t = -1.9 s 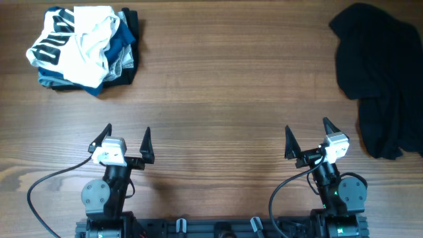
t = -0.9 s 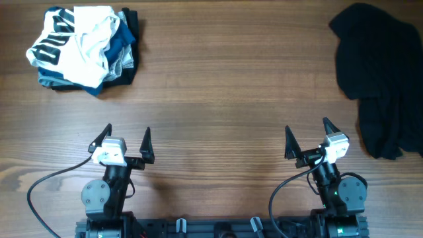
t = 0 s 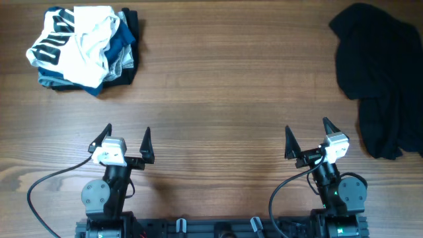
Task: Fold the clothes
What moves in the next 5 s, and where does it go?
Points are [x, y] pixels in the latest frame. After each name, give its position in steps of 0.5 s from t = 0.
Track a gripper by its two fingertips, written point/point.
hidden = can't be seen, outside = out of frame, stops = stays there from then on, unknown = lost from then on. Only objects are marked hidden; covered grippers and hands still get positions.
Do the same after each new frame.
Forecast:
black shirt: [385, 78] [385, 78] [385, 78] [385, 78] [385, 78] [385, 78] [385, 78] [384, 78] [381, 78] [379, 78] [321, 84]
robot's left gripper: [111, 125]/[147, 128] [111, 125]/[147, 128] [111, 125]/[147, 128] [111, 124]/[147, 128] [110, 119]/[147, 125] [112, 86]/[147, 88] [130, 88]/[159, 86] [130, 88]/[159, 85] [130, 87]/[159, 85] [122, 85]/[147, 81] [90, 92]/[115, 82]
robot's right gripper: [288, 128]/[323, 119] [288, 128]/[323, 119] [288, 128]/[323, 119] [293, 123]/[330, 113] [305, 106]/[345, 97] [292, 55]/[330, 46] [292, 43]/[325, 42] [338, 75]/[360, 87] [343, 88]/[350, 92] [315, 78]/[315, 78] [181, 101]/[190, 95]

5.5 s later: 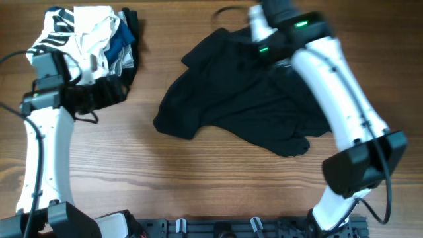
black shirt: [250, 93] [250, 91] [250, 89] [250, 86] [253, 78] [256, 71] [258, 66] [260, 62] stops
robot's left gripper: [101, 97]/[127, 88] [129, 97]/[156, 94] [136, 101]/[160, 99] [136, 101]/[159, 98] [135, 100]/[164, 97] [174, 126]/[201, 125] [202, 128]/[203, 128] [187, 58]/[188, 58] [186, 53]/[186, 53] [181, 50]/[181, 50] [179, 52]/[180, 52]
robot's right gripper: [233, 65]/[265, 61] [289, 76]/[316, 81] [287, 98]/[306, 103] [294, 77]/[294, 77] [294, 41]/[325, 47] [297, 55]/[329, 65] [300, 63]/[327, 71] [291, 78]/[313, 84] [276, 101]/[294, 106] [289, 104]/[303, 111] [307, 96]/[315, 101]

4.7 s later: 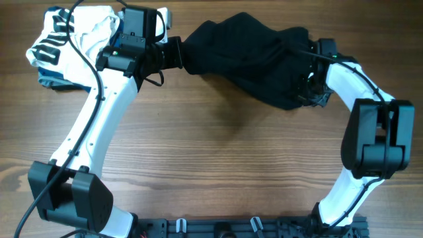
black shirt: [259, 59] [258, 59] [257, 59] [251, 56] [259, 82] [264, 81] [270, 18] [258, 22] [254, 49] [249, 75] [248, 78]
robot's left gripper: [180, 51]/[180, 51] [179, 52]/[180, 52] [179, 52]/[180, 52] [159, 39]/[159, 39] [115, 30]/[115, 30] outside outside [164, 17]/[164, 17] [164, 75]/[164, 75] [186, 122]/[186, 122] [186, 126]/[186, 126]
robot's right gripper: [300, 98]/[305, 101] [305, 94]/[317, 101] [307, 89]/[310, 91] [329, 65]/[329, 65] outside [422, 18]/[422, 18] outside [342, 20]/[343, 21] [352, 69]/[352, 69] [338, 118]/[338, 118] [332, 127]/[332, 127]

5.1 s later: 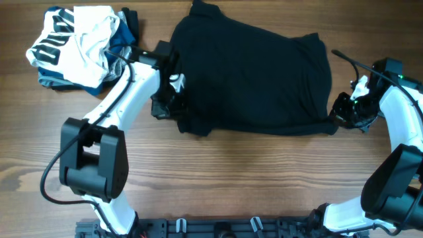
black shirt: [248, 77] [243, 73] [242, 75] [241, 77] [240, 79] stops
robot's left gripper: [184, 120]/[184, 120] [175, 114]/[175, 114] [170, 113]/[171, 113] [176, 93]/[176, 93] [168, 79]/[171, 78] [164, 81]/[176, 77] [163, 20]/[189, 19] [181, 14]/[206, 17] [189, 18]/[211, 22] [206, 24]/[206, 24] [195, 24]/[197, 24]
robot's right gripper: [331, 121]/[331, 121] [338, 110]/[338, 110] [346, 113]/[346, 113] [338, 106]/[338, 106] [323, 102]/[323, 102] [314, 86]/[336, 98] [317, 43]/[349, 52] [313, 51]/[345, 57] stops

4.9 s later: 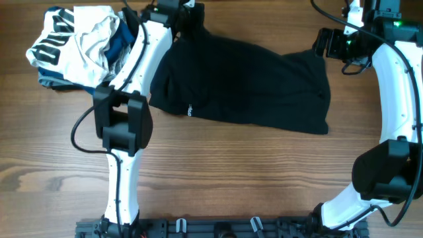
robot's left gripper: [198, 13]/[199, 13] [187, 30]/[202, 35] [172, 37]/[192, 40] [184, 38]/[196, 41] [193, 27]/[193, 27] [190, 12]/[202, 14] [191, 44]/[210, 47] [198, 43]/[198, 43] [206, 13]/[206, 13] [209, 15]/[209, 15] [202, 3]/[202, 3]
robot's right gripper: [314, 49]/[346, 55] [313, 48]/[346, 55] [313, 47]/[345, 54] [313, 46]/[345, 53] [314, 37]/[346, 44] [306, 50]/[335, 57] [306, 52]/[335, 58] [306, 49]/[336, 55] [305, 40]/[334, 46] [301, 49]/[318, 53] [316, 40]/[317, 40]

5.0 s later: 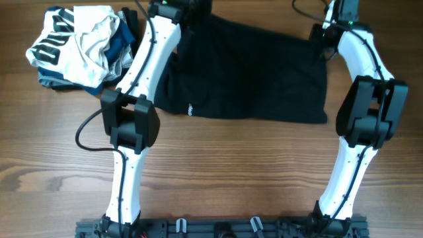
black shirt: [242, 73] [238, 67] [238, 78] [236, 80] [234, 82] [232, 82] [246, 83] [243, 82] [227, 82] stops
robot's left gripper: [202, 3]/[202, 3] [192, 25]/[192, 25] [183, 56]/[183, 56] [178, 59]/[178, 59] [163, 67]/[194, 69] [138, 29]/[176, 28] [116, 31]/[154, 26] [116, 31]/[154, 26] [117, 31]/[154, 27] [144, 48]/[175, 47] [160, 73]/[183, 73]
robot's right gripper: [316, 40]/[317, 40] [332, 42]/[332, 42] [330, 41]/[331, 42] [320, 61]/[321, 61] [305, 61]/[333, 67] [302, 76]/[319, 78] [330, 82]/[331, 83] [304, 69]/[305, 70] [241, 71]/[255, 71] [269, 57]/[298, 61] [270, 57]/[299, 60]

